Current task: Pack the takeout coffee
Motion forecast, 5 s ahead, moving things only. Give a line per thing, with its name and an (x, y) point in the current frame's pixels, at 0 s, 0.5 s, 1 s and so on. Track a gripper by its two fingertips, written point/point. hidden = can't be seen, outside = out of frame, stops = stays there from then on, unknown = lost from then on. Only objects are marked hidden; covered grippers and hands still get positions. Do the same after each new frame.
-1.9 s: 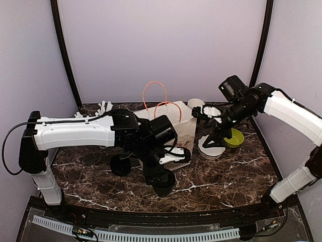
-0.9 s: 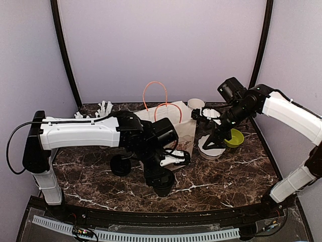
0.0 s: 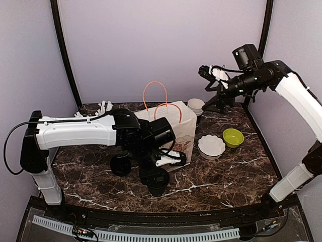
white paper bag with orange handles: (166, 139) (166, 139) (166, 139) (167, 137) (168, 138) (171, 142) (168, 147) (164, 150) (162, 155) (161, 161) (161, 163)
black lidded coffee cup: (157, 183) (155, 162) (133, 121) (131, 99) (143, 112) (155, 126) (159, 137) (156, 138) (150, 150) hidden hidden
black lidded coffee cup: hidden hidden hidden (176, 142) (177, 143) (179, 147) (181, 153) (181, 158) (180, 160) (180, 163) (180, 163)
robot's left gripper: (158, 170)/(159, 186) (148, 143)/(151, 164) (108, 103)/(114, 123) (110, 78)/(122, 97) (134, 99)/(144, 119) (147, 113)/(155, 134) (154, 123)/(162, 145) (148, 123)/(155, 146) (147, 135)/(150, 158) (151, 143)/(151, 166) (153, 145)/(152, 167)
robot's right gripper: (203, 109)/(206, 90) (175, 99)/(178, 85) (159, 96)/(160, 88) (162, 87)/(162, 87) (163, 101)/(163, 101) (168, 100)/(168, 100) (168, 106)/(168, 106) (172, 115)/(171, 114) (181, 109)/(177, 100) (177, 118)/(178, 112) (173, 125)/(175, 120)

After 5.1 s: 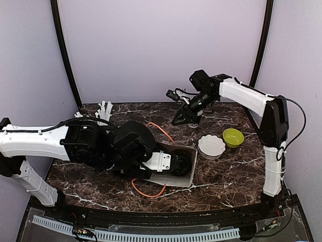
black lidded coffee cup: (180, 163) (180, 163) (179, 164) (178, 164) (177, 165) (176, 165) (173, 166) (172, 167) stops
robot's right gripper: (173, 124)/(175, 120) (172, 127)/(175, 123) (167, 131)/(171, 125) (161, 142)/(165, 136) (160, 145)/(164, 140) (160, 147)/(164, 143) (159, 150)/(162, 146) (158, 150)/(162, 147) (158, 150)/(162, 147) stops

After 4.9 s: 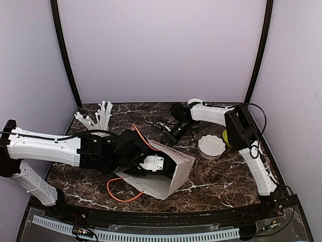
white paper bag with orange handles: (158, 167) (158, 167) (157, 168) (161, 159) (165, 149) (170, 141) (169, 142) (166, 149) (160, 156) (154, 163) (151, 169)
black lidded coffee cup: (170, 167) (170, 167) (170, 168) (175, 162) (180, 156) (182, 150) (182, 150) hidden hidden hidden hidden
robot's left gripper: (149, 146)/(147, 164) (151, 150)/(149, 169) (152, 153)/(149, 171) (155, 150)/(153, 168) (159, 143)/(159, 161) (163, 137)/(166, 151) (159, 141)/(164, 154) (157, 147)/(162, 160) (158, 143)/(164, 160) (159, 120)/(168, 141) (159, 116)/(167, 134)
robot's right gripper: (159, 151)/(162, 149) (159, 151)/(162, 150) (159, 152)/(162, 150) (165, 148)/(169, 146) (182, 122)/(185, 117) (203, 126)/(203, 121) (206, 130)/(204, 125) stops

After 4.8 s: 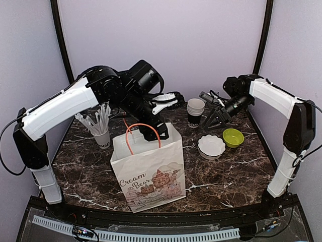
white paper bag with orange handles: (149, 167) (154, 173) (154, 173) (157, 166) (162, 152) (167, 137) (168, 133) stops
white paper-wrapped straw: (96, 129) (96, 129) (96, 129) (96, 129) (96, 129) (96, 129) (96, 129) (96, 129) (97, 127) (94, 113) (103, 87)
robot's left gripper: (160, 119)/(167, 138) (161, 104)/(168, 123) (110, 62)/(127, 73) (78, 91)/(96, 96) (83, 99)/(97, 104) (79, 109)/(90, 111) (88, 115)/(96, 116) (90, 116)/(93, 117) (89, 119)/(90, 119) (78, 98)/(78, 98) (74, 79)/(74, 79)
robot's right gripper: (206, 129)/(204, 126) (207, 127)/(206, 123) (177, 119)/(171, 108) (152, 123)/(152, 123) (172, 100)/(173, 100) (178, 95)/(180, 89) (193, 86)/(195, 80) (192, 88)/(195, 82) stops

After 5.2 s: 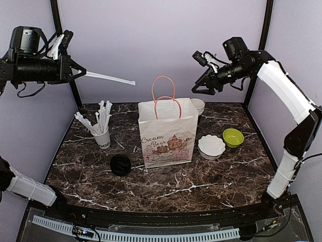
white paper-wrapped straw: (108, 78) (145, 98) (168, 111) (168, 119) (162, 121) hidden hidden hidden hidden hidden hidden
white paper-wrapped straw: (100, 128) (100, 128) (100, 128) (100, 128) (100, 128) (100, 128) (99, 127) (97, 119) (107, 68) (146, 87) hidden
robot's left gripper: (86, 72)/(86, 72) (123, 89)/(124, 89) (158, 104)/(159, 104) (146, 94)/(157, 98) (89, 107)/(102, 109) (90, 113)/(99, 115) (96, 114)/(101, 115) (90, 102)/(90, 102) (85, 49)/(85, 49) (129, 68)/(129, 68) (167, 97)/(167, 97)
robot's right gripper: (193, 91)/(197, 84) (204, 89)/(209, 84) (206, 88)/(212, 83) (206, 88)/(212, 82) (206, 88)/(211, 82) (206, 89)/(211, 84) (205, 90)/(211, 85) (205, 90)/(210, 85) (206, 88)/(211, 83) stops

